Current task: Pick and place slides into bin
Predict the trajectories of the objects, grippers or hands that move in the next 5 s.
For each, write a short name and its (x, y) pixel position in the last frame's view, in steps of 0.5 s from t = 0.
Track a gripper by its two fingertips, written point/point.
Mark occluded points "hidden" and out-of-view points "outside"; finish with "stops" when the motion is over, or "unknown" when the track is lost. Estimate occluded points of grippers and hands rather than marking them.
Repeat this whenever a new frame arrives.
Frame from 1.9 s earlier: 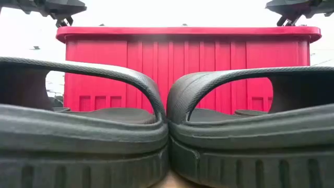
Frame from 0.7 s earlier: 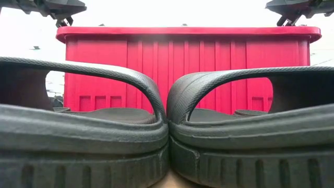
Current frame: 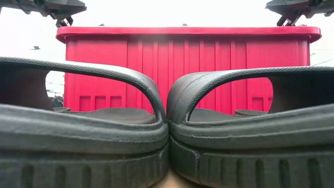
robot's right gripper: (266, 6)/(266, 6) (266, 6)/(266, 6) (266, 6)/(266, 6) (266, 6)/(266, 6) (265, 6)/(265, 6) outside outside outside outside outside outside

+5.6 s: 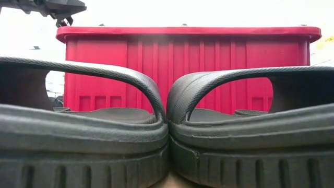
black slide sandal: hidden hidden hidden hidden (253, 2) (241, 20) (235, 41) hidden hidden hidden hidden
robot's right gripper: outside outside outside outside outside (235, 21)/(235, 22) (236, 59)/(236, 60) (246, 78)/(246, 78) (242, 88)/(242, 88) (244, 90)/(244, 90) (246, 89)/(245, 93)

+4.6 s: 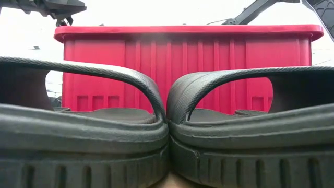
robot's left gripper: (87, 7)/(86, 6) (87, 7)/(86, 6) (87, 7)/(86, 6) (87, 7)/(86, 6) outside outside outside outside outside outside outside
robot's right gripper: (244, 90)/(244, 90) (246, 89)/(245, 94) (233, 62)/(230, 67) outside outside outside outside outside outside outside outside

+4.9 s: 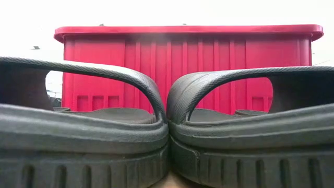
robot's right gripper: outside outside outside outside outside outside outside outside (223, 38)/(223, 38) (218, 66)/(218, 66) (216, 87)/(216, 87)

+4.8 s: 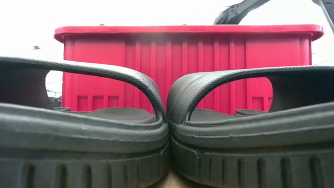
red plastic bin: (187, 77) (187, 77) (187, 77) (187, 77) (187, 77) (187, 77) (195, 77) (200, 76) stops
robot's right gripper: (215, 80)/(215, 81) (218, 92)/(218, 92) (220, 96)/(219, 98) (222, 96)/(218, 99) (191, 68)/(190, 69) (185, 95)/(185, 95) (203, 108)/(203, 108) (199, 99)/(199, 99) (196, 44)/(196, 44) (254, 9)/(254, 9) outside

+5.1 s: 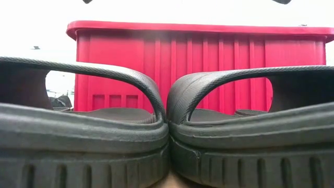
red plastic bin: (200, 76) (200, 76) (195, 78) (190, 80) stops
robot's left gripper: outside (104, 4)/(104, 4) (110, 26)/(110, 26) (112, 35)/(112, 35) (113, 12)/(113, 12) outside outside outside outside outside outside
robot's right gripper: outside outside outside (331, 61)/(331, 61) outside outside outside outside outside outside outside

